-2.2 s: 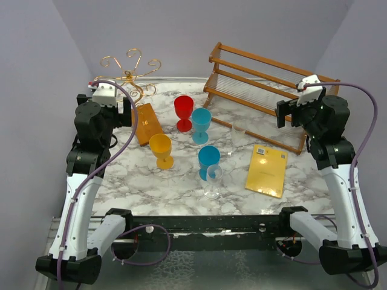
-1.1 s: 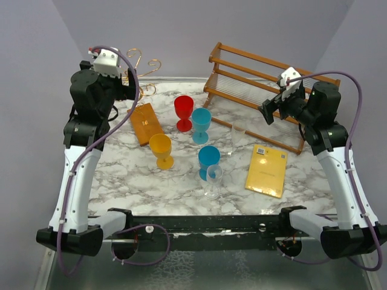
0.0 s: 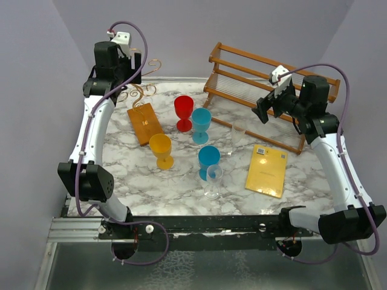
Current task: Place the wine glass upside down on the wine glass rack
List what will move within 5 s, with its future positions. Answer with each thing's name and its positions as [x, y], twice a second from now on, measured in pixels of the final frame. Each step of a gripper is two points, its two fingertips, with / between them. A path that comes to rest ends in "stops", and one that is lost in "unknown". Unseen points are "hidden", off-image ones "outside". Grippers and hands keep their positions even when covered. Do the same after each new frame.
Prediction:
clear champagne flute: [236, 137] [236, 137] [236, 137] [236, 137] [236, 137] [236, 137] [236, 137] [236, 137] [239, 134] [249, 105] [243, 66]
gold wire glass rack with wooden base: [139, 106] [139, 106] [139, 106] [139, 106] [140, 106] [142, 110] [143, 113] stops
robot's left gripper: [117, 70]/[138, 73] [115, 70]/[137, 74] [119, 68]/[140, 73] [122, 75]/[141, 81] [126, 74]/[139, 79] [129, 81]/[142, 86] [130, 85]/[143, 89] [133, 84]/[146, 88] [130, 78]/[151, 85] [125, 56]/[149, 66] [156, 43]/[175, 51]
robot's right gripper: [253, 108]/[271, 92] [252, 109]/[270, 92] [252, 109]/[270, 93] [251, 109]/[269, 93] [250, 111]/[267, 95] [240, 120]/[253, 101] [239, 122]/[249, 107] [239, 126]/[246, 117] [241, 123]/[242, 122] [252, 100]/[253, 99] [262, 48]/[263, 47]

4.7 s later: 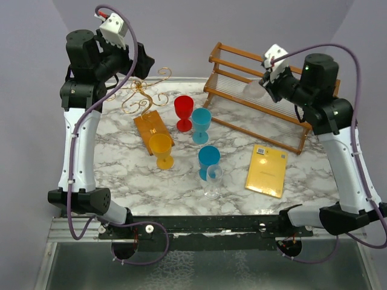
clear champagne flute: [254, 90] [238, 54] [229, 59] [225, 61] [224, 63] [202, 58] [153, 38] hidden hidden hidden hidden
robot's left gripper: [131, 50]/[154, 60] [167, 45]/[183, 52] [180, 61]/[188, 63] [188, 63]/[189, 64] [188, 63]/[188, 63] [168, 54]/[168, 54] [112, 33]/[113, 33] [50, 35]/[51, 35] [61, 56]/[61, 56] [102, 73]/[102, 74] [118, 74]/[118, 75]
robot's right gripper: [259, 82]/[260, 81] [255, 45]/[256, 44] [242, 50]/[243, 49] [240, 50]/[240, 49] [238, 51]/[240, 48] [239, 57]/[253, 42] [247, 58]/[265, 41] [245, 63]/[262, 46] [243, 68]/[259, 51] [241, 72]/[256, 55] [240, 74]/[255, 56]

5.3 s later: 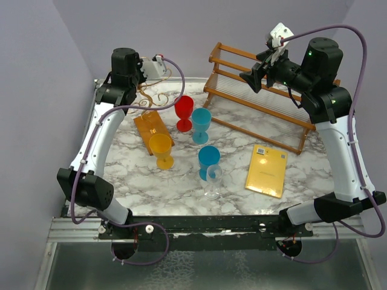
clear wine glass: [213, 181] [213, 181] [213, 181] [213, 181] [213, 181] [213, 181] [213, 181] [213, 181] [214, 181] [226, 179] [236, 167]
robot's left gripper: [123, 68]/[123, 69] [117, 61]/[117, 62] [113, 64]/[113, 65] [114, 69]/[114, 69] [115, 71]/[117, 73] [114, 71]/[119, 78] [110, 62]/[130, 79] [112, 57]/[136, 74] stops
robot's right gripper: [240, 74]/[255, 56] [239, 75]/[254, 58] [239, 75]/[254, 58] [239, 76]/[254, 58] [238, 78]/[253, 61] [235, 91]/[248, 74] [220, 136]/[222, 117] [211, 169]/[208, 155] [212, 173]/[210, 166] [219, 174]/[218, 173] [239, 155]/[239, 154]

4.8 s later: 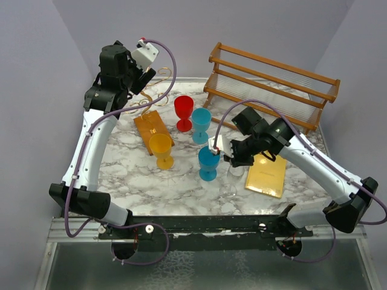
clear wine glass: [233, 178] [235, 134] [226, 78] [217, 59] [210, 62] [209, 63] [209, 63] [208, 65] [206, 67] [186, 58] [142, 29]
robot's left gripper: [115, 60]/[137, 77] [115, 52]/[140, 67] [132, 47]/[157, 59] [164, 53]/[182, 61] [174, 62]/[184, 66] [177, 66]/[179, 66] [178, 66]/[179, 66] [178, 66]/[179, 67] [179, 67]/[179, 67] [152, 60]/[152, 60] [93, 28]/[94, 28]
robot's right gripper: [233, 166]/[232, 164] [241, 125]/[241, 124] [245, 67]/[247, 65] [230, 50]/[231, 49] [226, 55]/[227, 53] [225, 55]/[226, 54] [225, 56]/[226, 55] [224, 58]/[225, 56] [223, 59]/[224, 58] [220, 67]/[231, 54] [226, 71]/[242, 53]

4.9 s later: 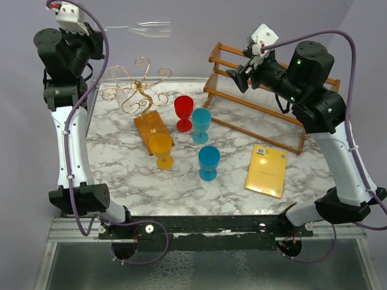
clear wine glass: [147, 29] [110, 31] hidden hidden [140, 85] [152, 83] [157, 83] [156, 85] [154, 87] stops
robot's left gripper: [101, 32]/[102, 32] [71, 25]/[73, 25] [110, 33]/[111, 34] [124, 53]/[124, 54] [124, 52]/[125, 53] [135, 53]/[135, 54] [141, 53]/[142, 54] [135, 51]/[135, 52] [135, 58]/[136, 59] [136, 58]/[138, 63] [136, 59]/[142, 69]
robot's right gripper: [227, 69]/[242, 52] [225, 74]/[241, 54] [223, 77]/[239, 58] [223, 80]/[238, 60] [223, 80]/[238, 60] [222, 81]/[237, 61] [222, 81]/[237, 61] [222, 81]/[237, 61] [221, 84]/[235, 64] [220, 87]/[234, 68] [217, 103]/[228, 85]

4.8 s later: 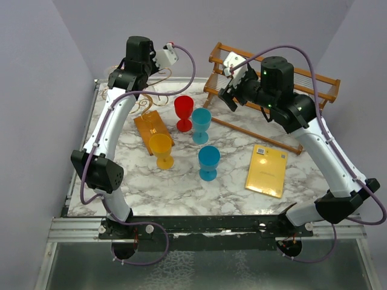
blue plastic goblet: [209, 162] [209, 162] [209, 162] [209, 162] [209, 163] [209, 163] [210, 156] [213, 135] [218, 105] [223, 75] [219, 70]
robot's left gripper: [135, 59]/[140, 67] [134, 56]/[144, 72] [134, 53]/[156, 74] [127, 55]/[153, 69] [125, 50]/[152, 63] [128, 52]/[154, 65] [129, 53]/[154, 66] [134, 48]/[159, 60] [150, 55]/[172, 64] [172, 65]/[186, 68] [186, 73]/[195, 75]
robot's right gripper: [218, 95]/[231, 77] [215, 121]/[222, 102] [217, 136]/[219, 116] [211, 151]/[211, 132] [208, 158]/[208, 148] [207, 152]/[207, 151] [208, 150]/[208, 149] [235, 114]/[235, 113] [246, 82]/[247, 81] [242, 57]/[243, 56] [238, 61]/[239, 60]

